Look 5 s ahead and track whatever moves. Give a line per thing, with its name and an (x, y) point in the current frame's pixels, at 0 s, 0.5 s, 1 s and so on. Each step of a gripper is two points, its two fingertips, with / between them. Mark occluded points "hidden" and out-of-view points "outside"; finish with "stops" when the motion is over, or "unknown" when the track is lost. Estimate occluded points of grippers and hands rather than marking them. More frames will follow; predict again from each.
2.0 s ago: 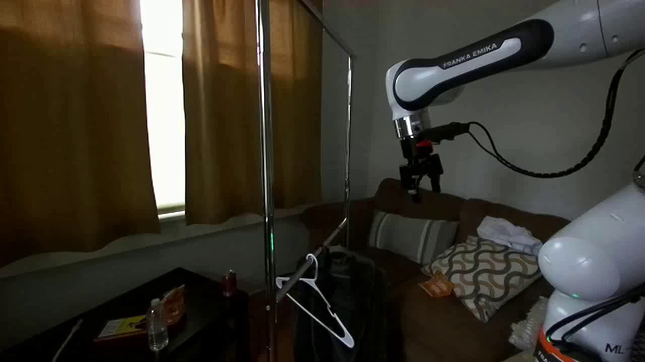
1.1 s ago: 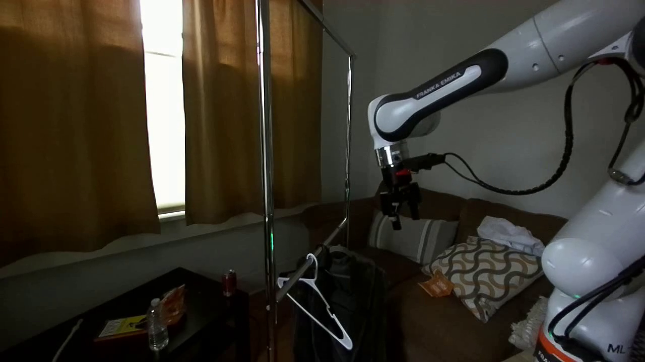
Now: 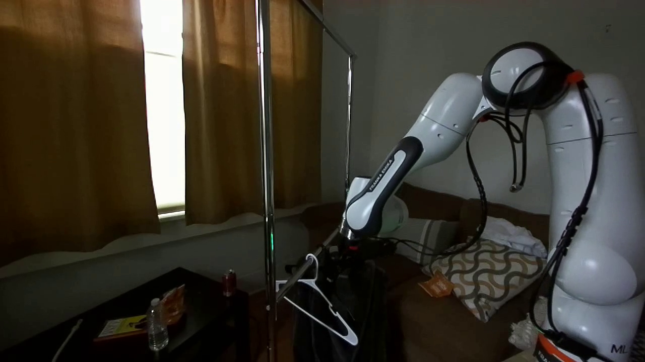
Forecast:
white plastic hanger: (315, 302) (317, 301) (318, 301) (318, 301) (317, 301) (317, 300) (318, 297) (320, 295) (329, 293) (358, 289) (381, 260)
gripper: (350, 282)/(331, 289) (348, 282)/(329, 289) (341, 282)/(324, 289) (328, 282)/(312, 288) (325, 280)/(311, 287) (317, 286)/(310, 290) (316, 288)/(315, 289) (316, 286)/(315, 286) (328, 280)/(327, 281) (353, 276)/(352, 277) (374, 247)/(373, 248)

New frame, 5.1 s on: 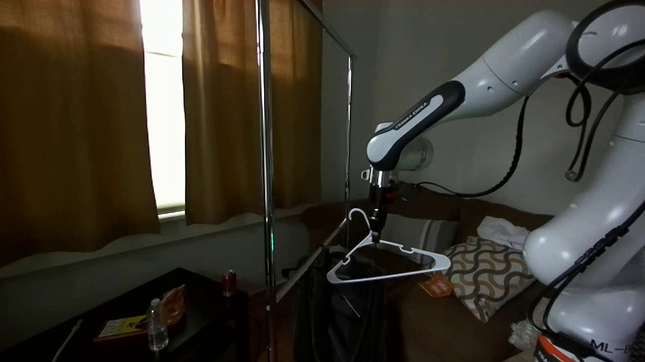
white plastic hanger: (384, 255) (417, 231) (430, 223) (427, 217) (416, 185) (392, 155) (374, 137) (367, 131) (352, 116) (337, 100) (323, 82)
gripper: (377, 243)/(376, 243) (408, 215)/(408, 216) (422, 208)/(422, 208) (420, 203)/(420, 203) (414, 171)/(413, 171) (391, 141)/(391, 141) (374, 125)/(374, 126) (374, 124)/(374, 125) (369, 105)/(368, 105) (349, 90)/(348, 90) (326, 70)/(326, 70)

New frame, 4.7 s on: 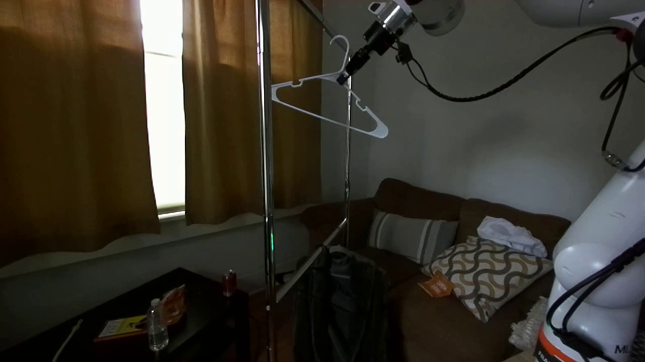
white plastic hanger: (333, 95) (318, 76) (305, 58) (299, 51) (294, 48) (289, 51) (290, 56) (296, 57) (302, 59) (304, 60) (318, 63)
gripper: (340, 84)/(340, 84) (322, 64)/(322, 64) (319, 47)/(319, 47) (316, 41)/(316, 41) (310, 38)/(310, 38) (304, 40)/(304, 39) (301, 45)/(300, 44) (306, 53)/(300, 50) (321, 66)/(312, 59) (345, 77)/(337, 69) (368, 94)/(362, 85)

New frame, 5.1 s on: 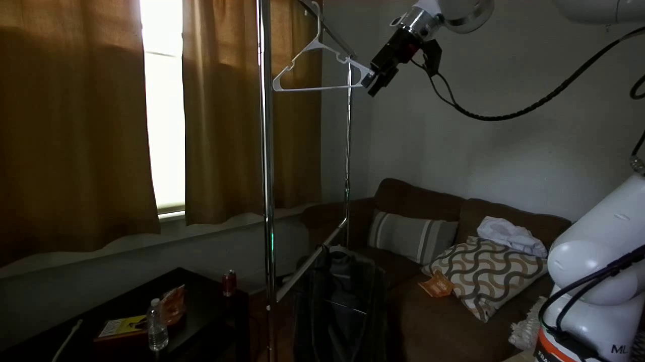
white plastic hanger: (321, 63) (319, 61) (315, 62) (314, 62) (316, 62) (312, 62) stops
gripper: (370, 96)/(364, 88) (380, 115)/(376, 109) (381, 115)/(376, 110) (388, 142)/(383, 137) (394, 176)/(393, 173) (389, 210)/(388, 211) (388, 220)/(386, 221) (387, 228)/(382, 229) (372, 244)/(363, 246) (354, 253)/(342, 256) (354, 256)/(342, 258)

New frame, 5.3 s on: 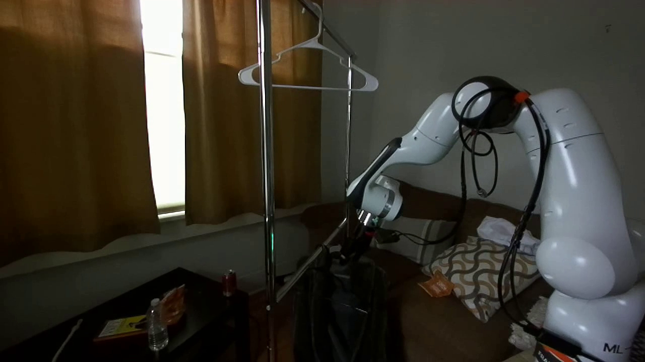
white plastic hanger: (309, 62) (309, 62) (310, 62) (312, 62) (312, 62) (314, 62) stops
black plastic hanger: (321, 291) (321, 291) (321, 291) (321, 291) (321, 291) (321, 289) (326, 286) (335, 280) (352, 271) (370, 263) (390, 253)
gripper: (354, 262)/(342, 265) (352, 266)/(340, 269) (349, 265)/(338, 268) (338, 267)/(328, 272) (328, 269)/(321, 273) (323, 272)/(322, 272) (325, 270)/(324, 270) (341, 265)/(340, 266) (355, 258)/(355, 258) (367, 244)/(366, 245) (384, 240)/(384, 241)

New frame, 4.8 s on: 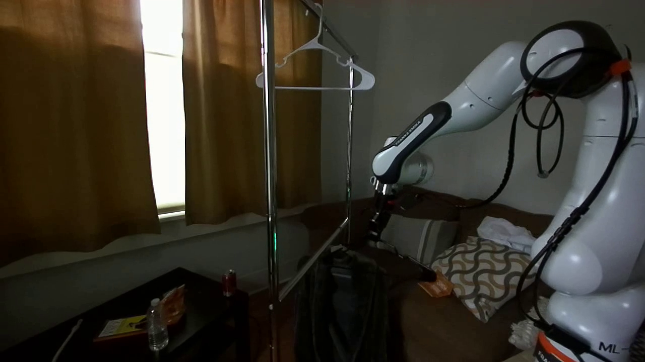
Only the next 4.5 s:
black plastic hanger: (384, 257) (398, 245) (404, 229) (406, 223) (402, 207) (397, 189) (387, 161) (378, 147) (370, 131) (362, 107)
gripper: (376, 241)/(375, 242) (391, 233)/(390, 233) (395, 215)/(394, 216) (398, 205)/(397, 206) (398, 206)/(397, 207) (396, 180)/(395, 181) (387, 149)/(387, 150) (377, 130)/(376, 131) (374, 124)/(373, 125) (369, 93)/(368, 94)

